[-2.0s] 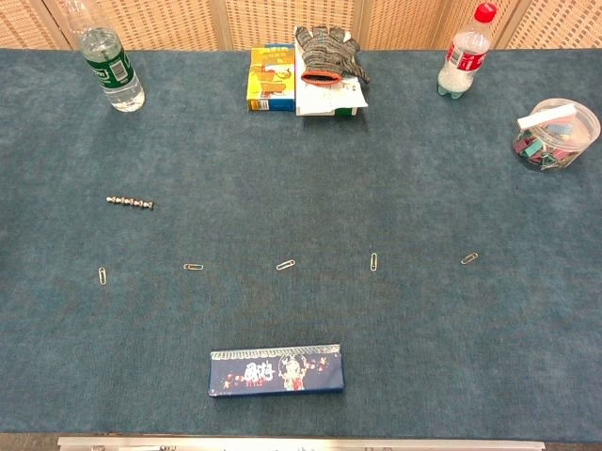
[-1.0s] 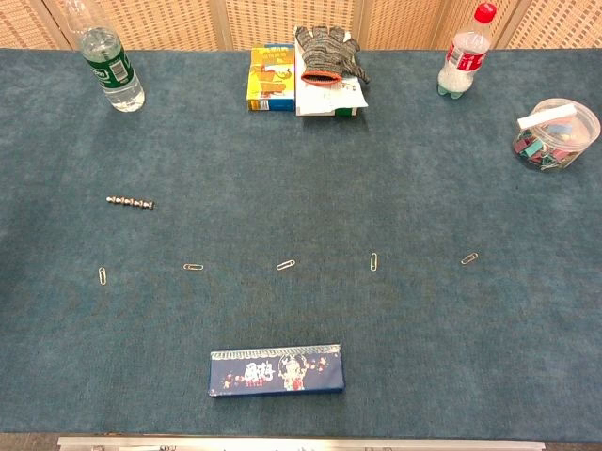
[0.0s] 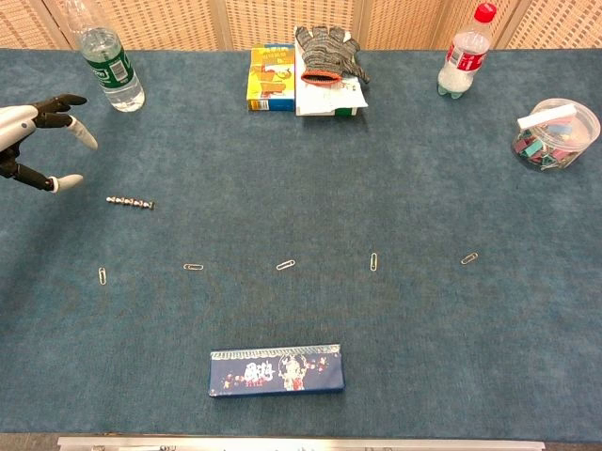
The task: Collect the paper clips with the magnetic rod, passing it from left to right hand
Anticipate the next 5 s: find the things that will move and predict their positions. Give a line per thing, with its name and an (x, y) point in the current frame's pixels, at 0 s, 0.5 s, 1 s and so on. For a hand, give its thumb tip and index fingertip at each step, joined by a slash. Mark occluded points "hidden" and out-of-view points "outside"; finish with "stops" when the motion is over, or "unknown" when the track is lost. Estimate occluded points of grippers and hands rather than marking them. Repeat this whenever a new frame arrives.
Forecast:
beaded metal magnetic rod: (131, 202) (131, 202) (131, 202) (131, 202) (131, 202) (131, 202) (131, 202) (130, 202) (127, 197) (110, 200) (85, 221)
left robot hand: (82, 178)/(96, 148) (106, 190)/(119, 166) (111, 201)/(120, 184) (115, 204)/(121, 191) (122, 204)/(127, 190) (123, 207)/(127, 194) (123, 206)/(126, 197) (122, 205)/(124, 198) (120, 203)/(118, 197) (104, 206)/(100, 199) (78, 228)/(75, 220)

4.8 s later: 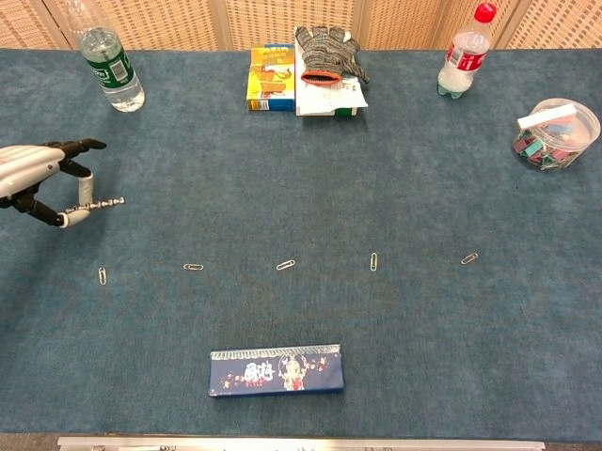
beaded metal magnetic rod: (95, 206) (71, 243) (57, 274) (58, 281) (71, 275) (100, 243) (131, 243) (151, 252) (160, 264) (161, 261) (166, 229)
silver paper clip: (103, 276) (103, 276) (103, 276) (103, 276) (106, 272) (133, 241) (163, 244) (183, 255) (190, 267) (192, 263) (197, 229)
silver paper clip: (194, 267) (194, 267) (194, 267) (194, 267) (194, 267) (194, 267) (194, 267) (194, 267) (193, 267) (194, 262) (199, 228)
left robot hand: (88, 212)/(85, 205) (63, 251)/(60, 242) (49, 282)/(46, 273) (51, 289)/(48, 280) (62, 282)/(60, 275) (93, 249)/(90, 242) (122, 250)/(119, 242) (143, 258)/(140, 250) (151, 269)/(149, 262) (152, 266)/(149, 259) (158, 235)/(155, 227)

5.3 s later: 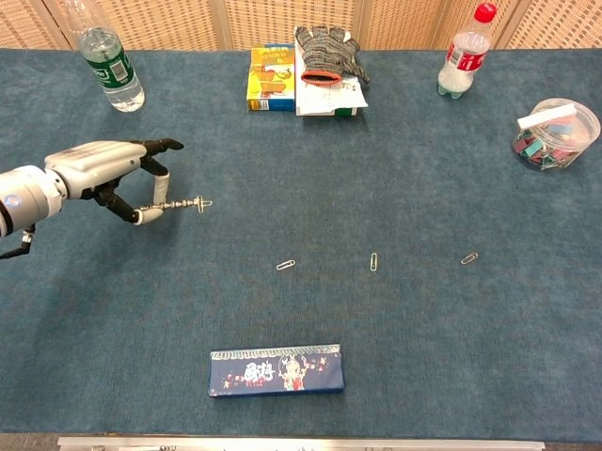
beaded metal magnetic rod: (169, 205) (204, 179) (247, 165) (275, 162) (289, 167) (292, 185) (286, 188) stops
silver paper clip: (200, 205) (234, 179) (277, 168) (304, 166) (314, 176) (308, 203) (297, 208) stops
silver paper clip: (202, 203) (236, 179) (279, 167) (306, 166) (314, 177) (306, 204) (297, 207) stops
left robot hand: (162, 211)/(159, 204) (197, 186)/(194, 179) (238, 170)/(236, 163) (267, 167)/(264, 160) (276, 160)/(287, 137) (230, 158)/(261, 105) (146, 157)/(173, 96) outside outside outside outside
right robot hand: outside outside outside outside outside outside outside outside (560, 127)/(566, 96) (467, 116)/(453, 104) (398, 112)/(366, 119)

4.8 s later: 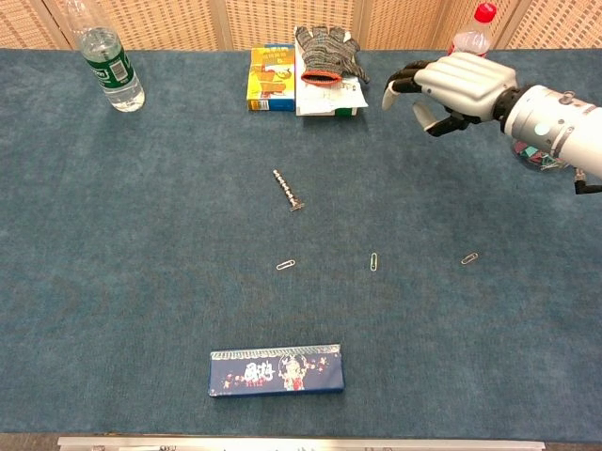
right robot hand: (416, 105)/(385, 108) (371, 123)/(338, 134) (338, 142)/(306, 153) (317, 154)/(286, 165) (309, 161)/(280, 173) (309, 165)/(282, 178) (312, 163)/(292, 179) (303, 162)/(289, 181) (293, 165)/(281, 184) (299, 163)/(287, 181) (303, 157)/(294, 176)

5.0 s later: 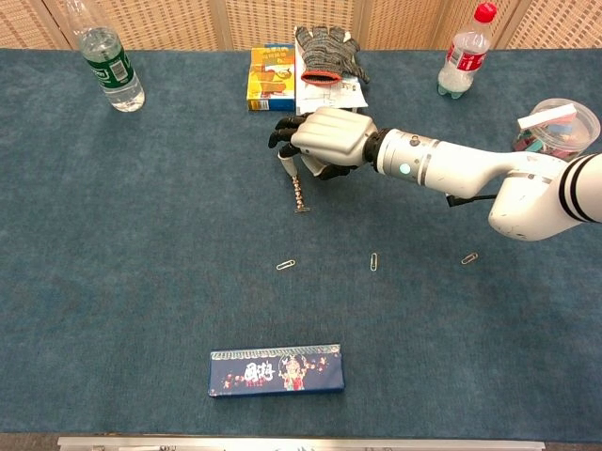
beaded metal magnetic rod: (297, 190) (297, 190) (308, 185) (310, 184) (311, 184) (315, 183) (325, 182) (326, 181) (327, 181) (336, 181) (339, 180)
silver paper clip: (302, 210) (302, 210) (321, 203) (325, 201) stops
silver paper clip: (302, 210) (302, 210) (321, 204) (325, 203) stops
right robot hand: (303, 157)/(294, 176) (299, 158)/(292, 177) (320, 153)/(312, 172) (310, 151)/(308, 173) (297, 159)/(296, 179) (305, 160)/(305, 179) (326, 151)/(328, 172) (318, 149)/(323, 170) (321, 153)/(323, 172) (340, 151)/(342, 171) (363, 149)/(361, 159)

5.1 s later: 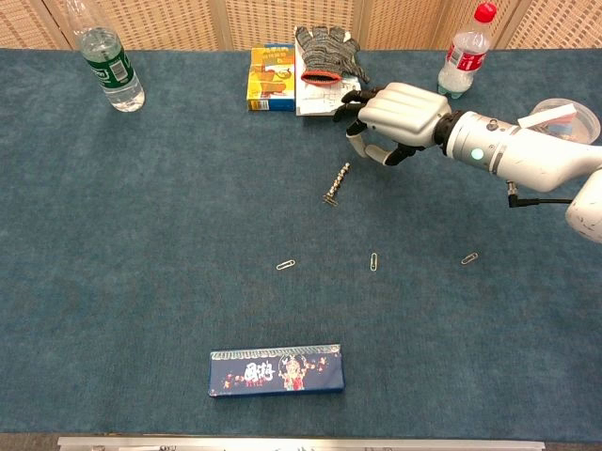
right robot hand: (367, 148)/(365, 156) (391, 166)/(380, 151) (388, 162)/(391, 149) (383, 171)/(374, 154) (360, 162)/(358, 158) (361, 173)/(350, 163) (356, 175)/(343, 163) (353, 178)/(338, 166) (350, 179)/(336, 167) (349, 178)/(338, 168) (348, 177)/(343, 170)

